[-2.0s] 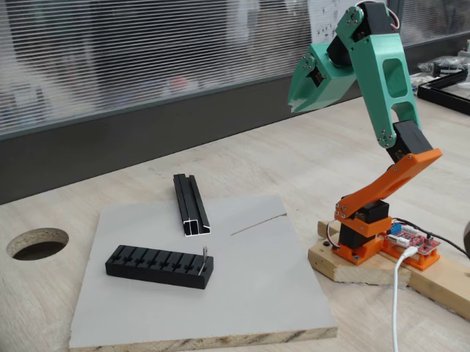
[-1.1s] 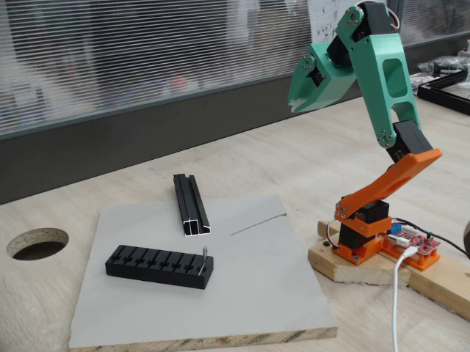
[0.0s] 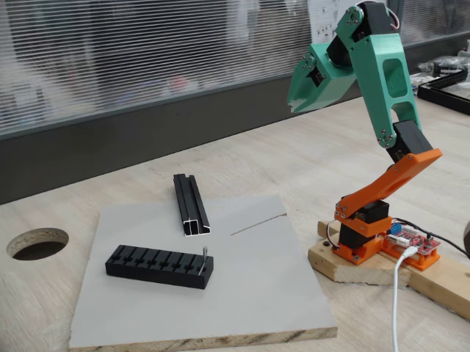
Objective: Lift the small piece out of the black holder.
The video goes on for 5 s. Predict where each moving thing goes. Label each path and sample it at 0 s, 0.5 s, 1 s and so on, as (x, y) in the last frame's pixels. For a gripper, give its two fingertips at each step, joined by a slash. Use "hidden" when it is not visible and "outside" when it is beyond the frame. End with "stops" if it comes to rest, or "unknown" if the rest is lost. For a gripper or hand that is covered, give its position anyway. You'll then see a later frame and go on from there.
gripper: (303, 121)/(307, 120) (303, 121)/(307, 120) (280, 141)/(284, 140) (256, 182)/(258, 180) (227, 205)/(229, 203) (225, 209)/(226, 206) (225, 209)/(226, 207) (227, 219)/(229, 216) (216, 220)/(220, 215) (215, 223)/(224, 213) (219, 244)/(226, 232)

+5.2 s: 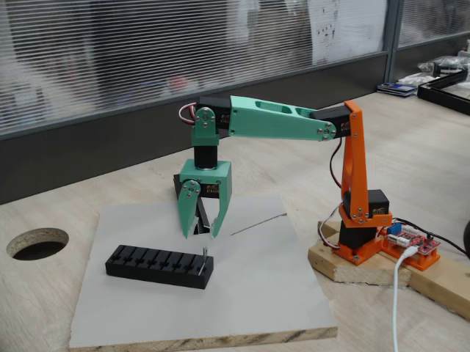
gripper: (219, 244)/(226, 233) (218, 245)/(228, 233) (227, 251)/(237, 238) (227, 250)/(237, 238) (228, 254)/(238, 242) (228, 254)/(238, 241) (241, 260)/(250, 246) (241, 261)/(251, 247) (227, 265)/(237, 252) (225, 264)/(236, 251) (229, 261)/(239, 248)

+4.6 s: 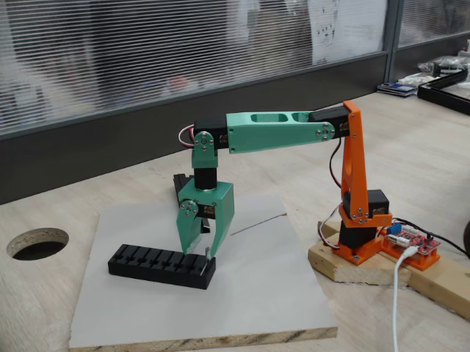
small silver metal piece: (206, 263) (206, 263) (206, 263) (206, 263) (206, 263) (210, 264) (212, 265) (210, 264) (205, 248) (204, 222) (203, 193)
gripper: (224, 262)/(235, 249) (232, 260)/(242, 247) (233, 260)/(242, 247) (233, 260)/(242, 247) (232, 260)/(242, 247) (232, 259)/(236, 255) (228, 259)/(229, 258) (222, 260)/(223, 259) (215, 244)/(216, 242) (209, 222)/(211, 222) (210, 195)/(211, 195)

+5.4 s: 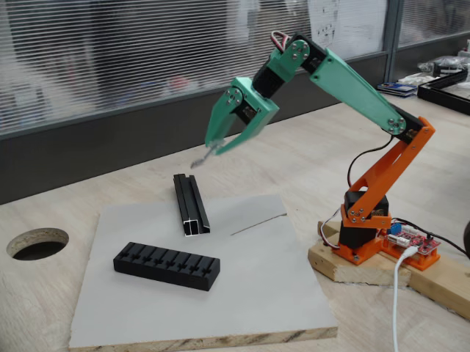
small silver metal piece: (205, 156) (190, 127) (181, 111) stops
gripper: (211, 161)/(212, 161) (184, 120)/(185, 121) (184, 115)/(186, 115) stops

